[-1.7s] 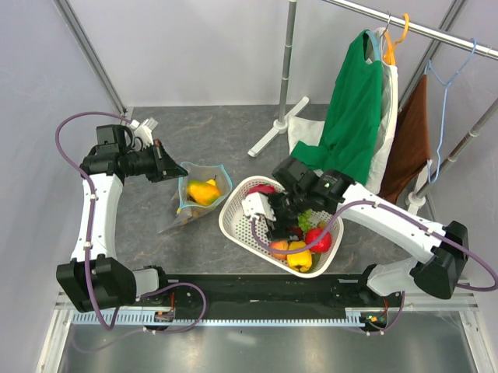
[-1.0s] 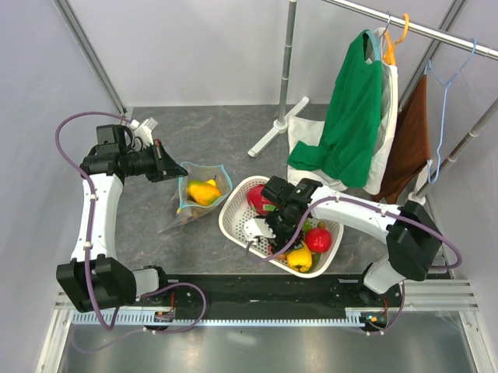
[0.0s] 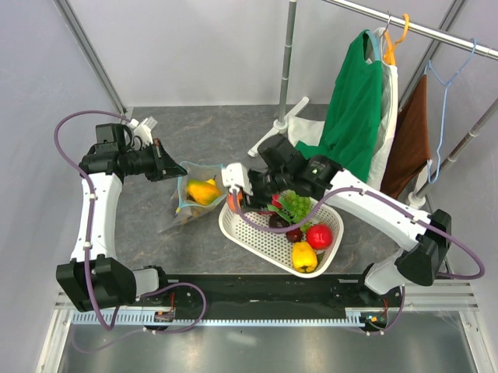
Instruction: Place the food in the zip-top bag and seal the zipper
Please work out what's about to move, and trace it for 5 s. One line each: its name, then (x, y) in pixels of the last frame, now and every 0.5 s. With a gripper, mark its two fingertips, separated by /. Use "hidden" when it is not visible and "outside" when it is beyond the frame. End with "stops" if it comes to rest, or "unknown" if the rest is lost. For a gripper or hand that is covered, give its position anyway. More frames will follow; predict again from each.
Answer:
clear zip-top bag: (196, 197) (193, 196) (192, 194) (191, 193) (192, 193) (194, 192) (194, 194) (193, 196) (191, 193) (191, 189) (190, 187)
yellow-green mango: (202, 191) (201, 197) (200, 199) (199, 197) (201, 194) (202, 190) (199, 191) (193, 192) (189, 189) stops
orange-pink peach: (236, 201) (200, 180) (190, 187) (188, 190) (191, 193) (197, 197) (194, 201) (187, 205) (182, 202) (182, 199) (182, 197)
yellow pear: (209, 192) (209, 195) (211, 196) (213, 194) (212, 192) (212, 190) (209, 190) (204, 188) (200, 184) (198, 181) (197, 180)
left gripper: (188, 172)/(187, 174) (186, 170)/(185, 172) (184, 169)/(183, 171) (180, 167)/(180, 170) (182, 166)/(181, 169) (185, 166)/(184, 169) (182, 165)/(181, 168) (174, 173)/(172, 177) (168, 198)/(167, 207) (169, 207)/(172, 220) (167, 209)/(170, 221)
right gripper: (237, 194)/(243, 210) (203, 173)/(206, 191) (192, 180)/(196, 196) (188, 191)/(200, 204) (199, 184)/(216, 194) (213, 175)/(228, 182) (215, 178)/(222, 181) (212, 175)/(215, 176) (207, 168)/(209, 170) (205, 162)/(207, 165) (205, 161)/(207, 163)

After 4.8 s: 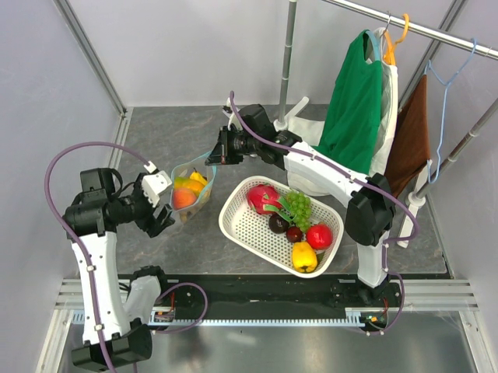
yellow-green mango: (188, 186) (187, 185) (191, 183) (188, 178) (183, 189) (195, 192) (194, 193) (188, 196) (190, 196) (191, 197) (188, 203)
orange-pink peach: (183, 198) (182, 195) (171, 186) (179, 198) (169, 200) (187, 209) (188, 212) (190, 211) (191, 209) (188, 211) (181, 218)
yellow pear: (198, 181) (197, 180) (206, 181) (207, 180) (202, 180) (213, 181) (212, 183) (208, 179) (207, 176) (202, 176) (193, 183)
left gripper: (170, 208)/(174, 221) (164, 210)/(166, 221) (155, 196)/(154, 206) (152, 188)/(151, 197) (151, 183)/(150, 192) (161, 180)/(163, 198) (171, 154)/(177, 176) (165, 164)/(166, 171) (171, 156)/(172, 173) (163, 165)/(164, 172) (170, 169)/(170, 174)
right gripper: (205, 162)/(207, 164) (205, 160)/(206, 162) (201, 153)/(202, 155) (199, 161)/(200, 163) (205, 162)/(206, 164) (208, 156)/(209, 158) (203, 163)/(206, 166) (197, 155)/(200, 158) (198, 155)/(200, 157) (196, 153)/(198, 155) (243, 188)/(253, 191)

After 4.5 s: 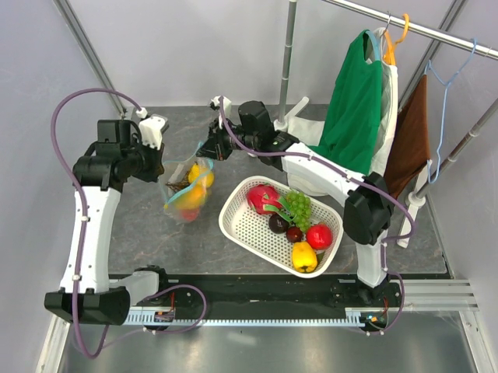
clear zip-top bag: (188, 186) (185, 193) (183, 200) stops
yellow-green mango: (191, 197) (188, 204) (185, 210) stops
orange-pink peach: (188, 211) (181, 219) (173, 227) stops
dark red plum: (294, 234) (294, 234) (294, 234) hidden hidden (294, 234) (294, 234) (292, 234) (286, 238) (285, 243) (282, 240)
yellow pear: (202, 176) (193, 184) (185, 191) stops
left gripper: (163, 166)/(163, 172) (170, 169)/(170, 174) (177, 172)/(177, 176) (179, 173)/(179, 176) (179, 173)/(179, 177) stops
right gripper: (196, 153)/(198, 155) (245, 189)/(254, 192) (293, 225)/(310, 229) (289, 243)/(305, 249) (280, 243)/(297, 247) (273, 233)/(293, 234) (276, 231)/(298, 234) (272, 229)/(295, 230) (270, 231)/(292, 233) (273, 242)/(296, 246) (266, 242)/(293, 246)

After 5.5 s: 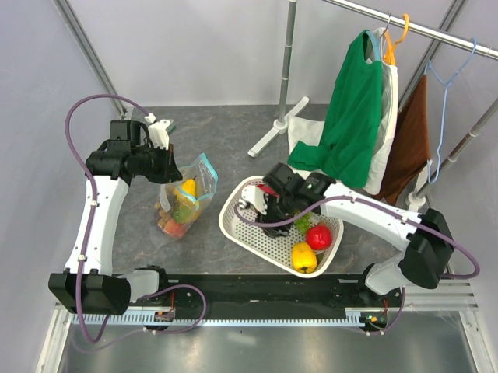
clear zip-top bag: (183, 200) (188, 199) (196, 199) (198, 196) stops
yellow-green mango: (185, 211) (190, 211) (199, 211) stops
orange-pink peach: (174, 226) (178, 226) (185, 224) stops
dark red plum: (272, 230) (226, 194) (207, 189) (208, 192) stops
dark purple round fruit: (276, 223) (276, 223) (276, 223) (276, 223) hidden hidden hidden hidden (261, 223) (256, 222) (247, 203)
white perforated basket: (281, 227) (281, 227) (281, 227) (281, 227) (281, 227) (282, 222) (280, 217) stops
yellow pear: (186, 191) (191, 191) (200, 190) stops
right gripper: (265, 232)/(283, 233) (222, 190)/(232, 201) (199, 191)/(214, 194) (262, 216)/(280, 218) (275, 237)/(298, 243) (265, 236)/(292, 243) (258, 234)/(284, 242) (255, 234)/(281, 241) (249, 231)/(275, 238) (243, 225)/(267, 232) (240, 205)/(259, 214)

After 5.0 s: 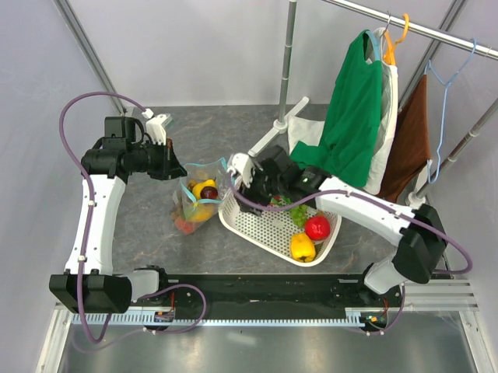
clear zip-top bag: (198, 196) (198, 196) (197, 197) (198, 197) (198, 196) (195, 186) (190, 184) stops
yellow-green mango: (199, 211) (199, 211) (199, 212) (198, 213) (197, 212) (190, 201) (187, 196) (186, 194) (185, 192) (185, 191) (189, 192)
orange-pink peach: (185, 224) (185, 224) (185, 224) (184, 223) (184, 222) (183, 214) stops
dark purple round fruit: (247, 202) (214, 169) (205, 191) (207, 198) (206, 199) hidden (188, 169) (188, 167) (187, 165) (188, 165) (191, 168)
left gripper: (187, 172)/(187, 175) (186, 172)/(186, 175) (188, 172)/(188, 175) (188, 170)/(188, 173) (190, 169)/(190, 172) (183, 160)/(184, 166) (150, 161)/(161, 172) (158, 167)/(167, 178) (165, 172)/(173, 183) (173, 176)/(173, 179) (176, 178)/(176, 181)
right gripper: (240, 204)/(258, 213) (209, 175)/(229, 183) (199, 194)/(218, 199) (223, 199)/(247, 204) (213, 209)/(231, 214) (188, 185)/(194, 190) (179, 173)/(183, 176) (178, 170)/(182, 173) (176, 167)/(180, 171) (183, 168)/(189, 173) (195, 173)/(206, 182)

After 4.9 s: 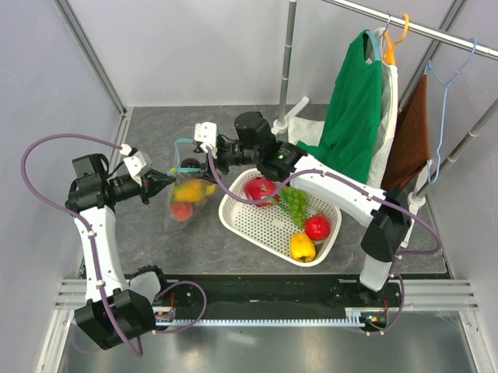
clear zip-top bag: (189, 183) (191, 186) (191, 187) (191, 186) (191, 184) (188, 186) (184, 184) (184, 174) (185, 173) (185, 173) (190, 178)
yellow-green mango: (188, 191) (189, 194) (190, 196) (188, 195) (185, 192) (183, 193) (179, 187) (177, 177) (178, 176) (178, 177) (183, 182)
orange-pink peach: (181, 211) (182, 213) (182, 215) (179, 213) (174, 208) (171, 208) (163, 203) (162, 190) (165, 187) (167, 187) (174, 192)
dark red plum: hidden hidden (212, 184) (213, 185) (213, 187) (211, 189) (205, 187) (203, 180) (203, 179) (203, 178) (205, 182)
dark purple round fruit: (191, 166) (191, 172) hidden hidden hidden (198, 173) (198, 171) (199, 166) (200, 166) (199, 166) (201, 170)
yellow pear: (205, 187) (207, 189) (207, 191) (207, 192) (207, 194) (205, 196) (203, 199) (204, 188) (206, 186) (207, 185) (213, 187)
left gripper: (175, 178)/(175, 180) (177, 180)/(177, 182) (178, 181)/(178, 183) (177, 180)/(177, 182) (177, 177)/(177, 180) (175, 176)/(175, 179) (167, 159)/(167, 162) (159, 151)/(159, 154) (156, 151)/(156, 154) (153, 152)/(153, 155) (147, 152)/(155, 160)
right gripper: (199, 172)/(210, 180) (186, 177)/(195, 186) (179, 179)/(185, 184) (178, 177)/(182, 179) (180, 174)/(184, 177) (184, 171)/(188, 174) (199, 159)/(203, 162) (215, 155)/(219, 157) (227, 156)/(231, 158) stops

